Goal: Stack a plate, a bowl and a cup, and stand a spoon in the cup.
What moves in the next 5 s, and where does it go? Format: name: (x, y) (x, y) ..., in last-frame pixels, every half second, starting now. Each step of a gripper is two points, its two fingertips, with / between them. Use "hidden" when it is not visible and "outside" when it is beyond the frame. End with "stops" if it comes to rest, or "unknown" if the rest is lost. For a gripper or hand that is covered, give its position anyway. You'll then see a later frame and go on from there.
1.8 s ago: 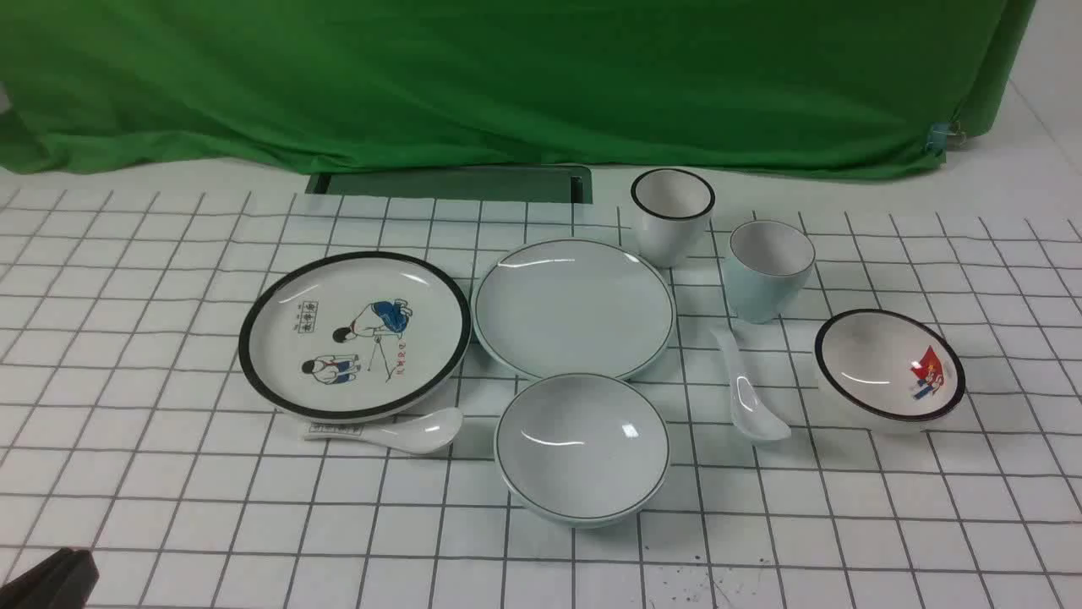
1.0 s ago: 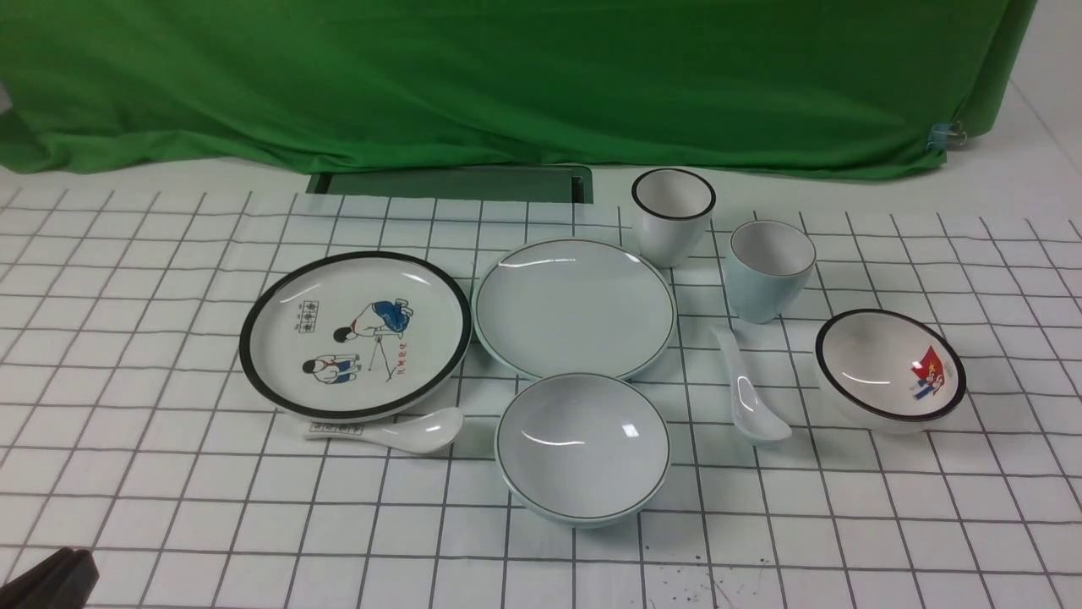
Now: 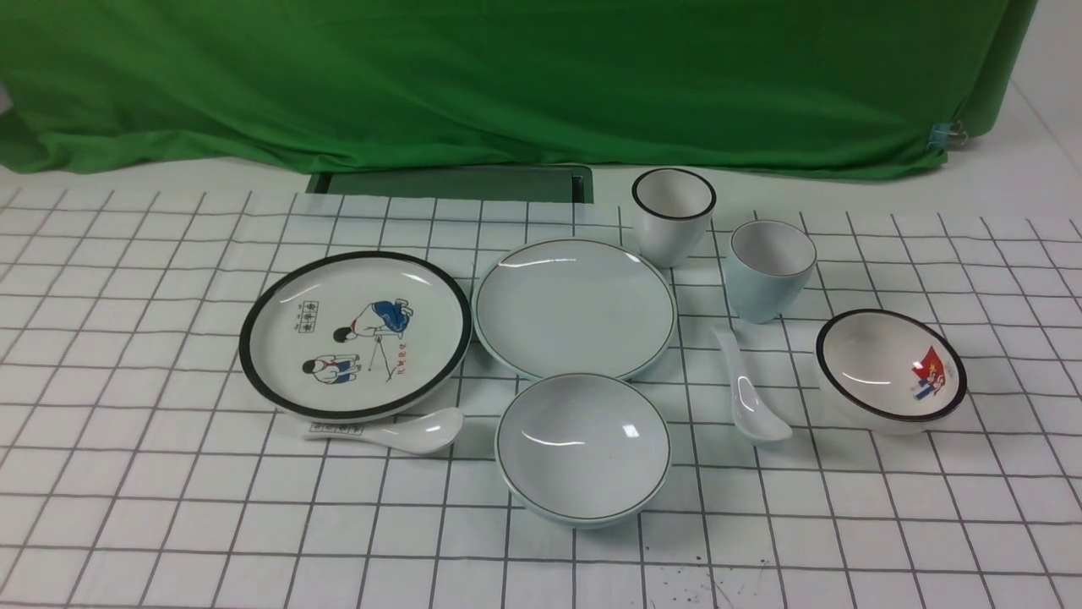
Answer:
pale blue bowl: (582, 450) (582, 450) (582, 450) (582, 450) (601, 389) (624, 272) (563, 292) stops
pale blue cup: (768, 271) (768, 271) (768, 271) (768, 271) (768, 271) (768, 271) (768, 271) (768, 271) (767, 268) (764, 258) (761, 247)
robot's left gripper: outside outside (281, 307)/(283, 307) (506, 381)/(551, 410) (533, 436)/(541, 442) (557, 217)/(561, 218) (511, 282)/(515, 282) (505, 276)/(535, 280) (474, 73)/(507, 79) (326, 261)/(326, 261) (217, 430)/(217, 431)
robot's right gripper: outside outside outside (960, 550)/(962, 549) (953, 533)/(955, 531) (948, 524)/(953, 521) (943, 513)/(948, 509) (941, 507)/(947, 503) (835, 322)/(884, 300) (773, 237)/(810, 228) (782, 230)/(791, 227)

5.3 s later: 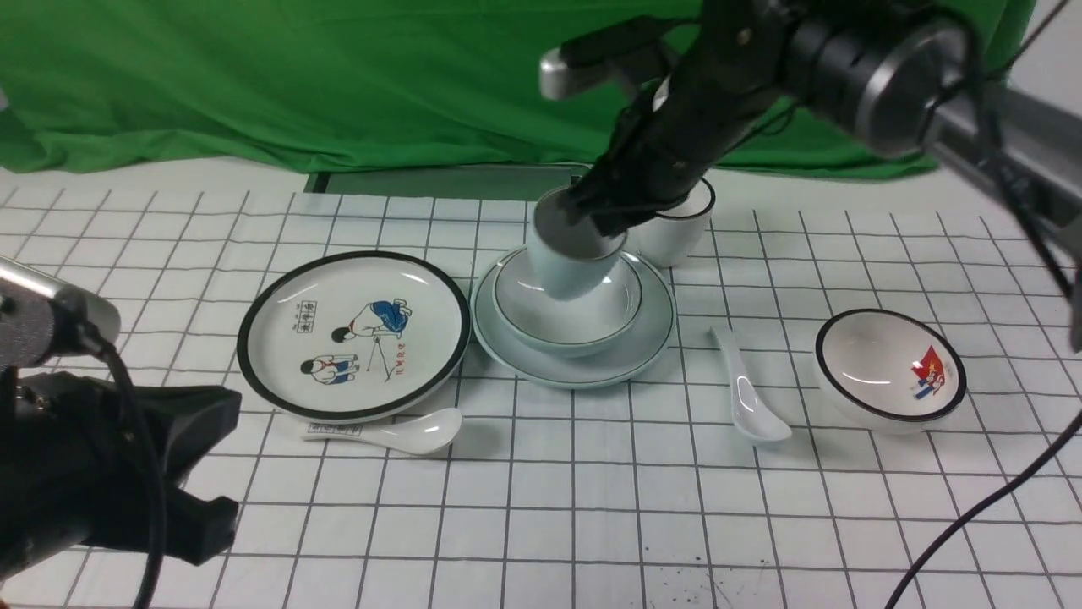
pale blue cup: (575, 245) (571, 284) stops
plain white ceramic spoon: (749, 391) (749, 391) (749, 391) (751, 390) (731, 364) (599, 245) (552, 225) (556, 235) stops
robot's left gripper: (229, 407)/(230, 407) (235, 408)/(236, 409) (239, 401)/(239, 402) (236, 398)/(237, 399) (236, 397)/(237, 398) (236, 393)/(237, 393) (235, 400)/(236, 401) (97, 354)/(98, 355) (46, 349)/(48, 349) stops
robot's right gripper: (615, 214)/(623, 209) (591, 260)/(602, 255) (716, 236)/(762, 219) (716, 361)/(755, 349) (713, 348)/(730, 342) (513, 111)/(533, 103) (508, 162)/(541, 143) (726, 42)/(728, 40) (937, 433)/(940, 430) outside outside

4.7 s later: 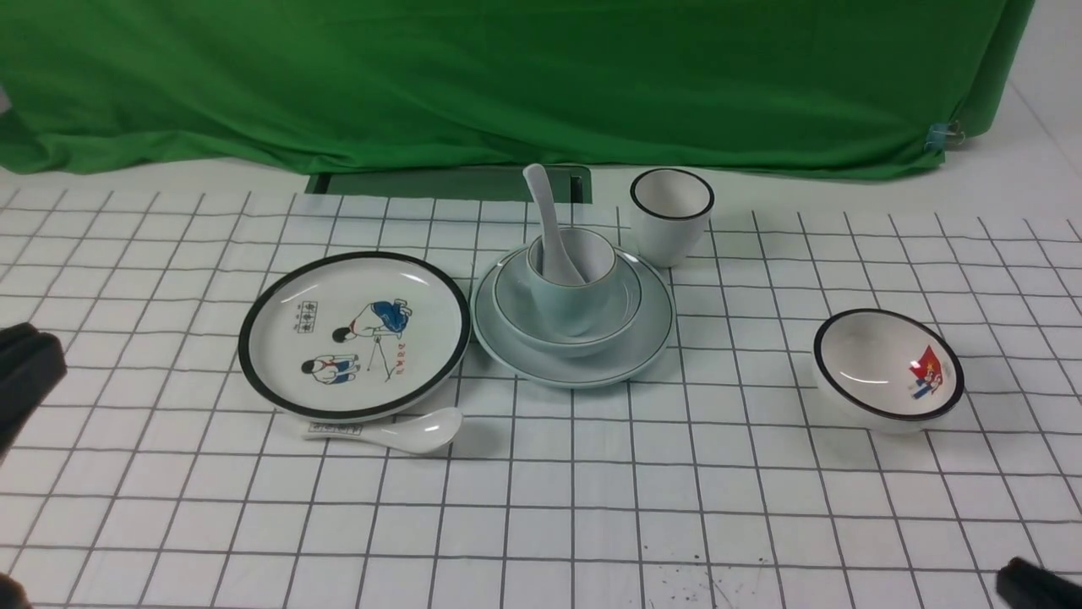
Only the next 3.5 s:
robot's left gripper: (40, 348)/(42, 349) (40, 347)/(42, 348) (40, 347)/(42, 349) (40, 347)/(42, 349) (19, 375)/(22, 376) (64, 550)/(67, 550) (73, 565)/(76, 565) (73, 565)/(76, 565)
robot's right gripper: (998, 588)/(1006, 582) outside outside outside outside outside stops

